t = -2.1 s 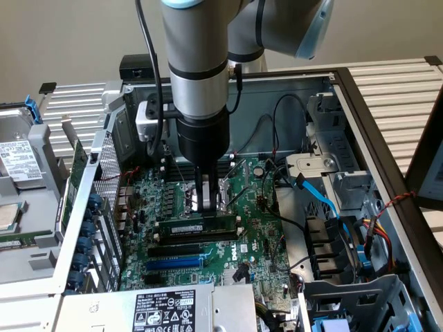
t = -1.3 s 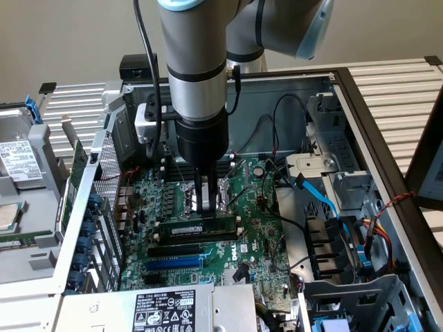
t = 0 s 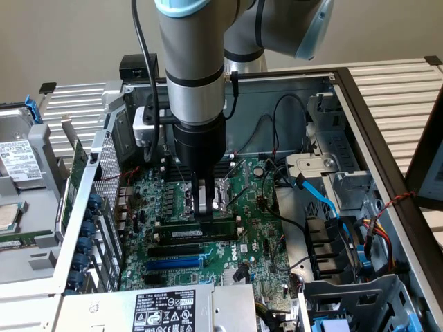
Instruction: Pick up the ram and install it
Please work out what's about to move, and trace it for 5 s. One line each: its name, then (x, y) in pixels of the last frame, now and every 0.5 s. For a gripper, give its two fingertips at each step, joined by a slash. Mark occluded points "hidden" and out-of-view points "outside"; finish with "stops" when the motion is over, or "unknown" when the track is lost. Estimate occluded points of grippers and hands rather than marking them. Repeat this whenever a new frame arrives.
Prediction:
black robot gripper: (206, 232)/(206, 228) (205, 226)/(205, 221) (205, 222)/(204, 217) (204, 219)/(203, 215) (203, 219)/(202, 215) (200, 219)/(200, 215) (198, 219)/(198, 215) (198, 220)/(198, 216) stops

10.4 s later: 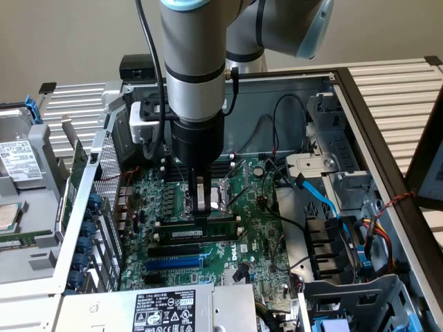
black robot gripper: (201, 227)/(201, 223) (201, 227)/(201, 223) (201, 227)/(201, 223) (201, 228)/(201, 223) (201, 228)/(201, 223) (201, 228)/(201, 223) (201, 228)/(201, 223) (200, 225)/(200, 221) (200, 222)/(200, 218) (199, 218)/(199, 214) (199, 214)/(199, 211)

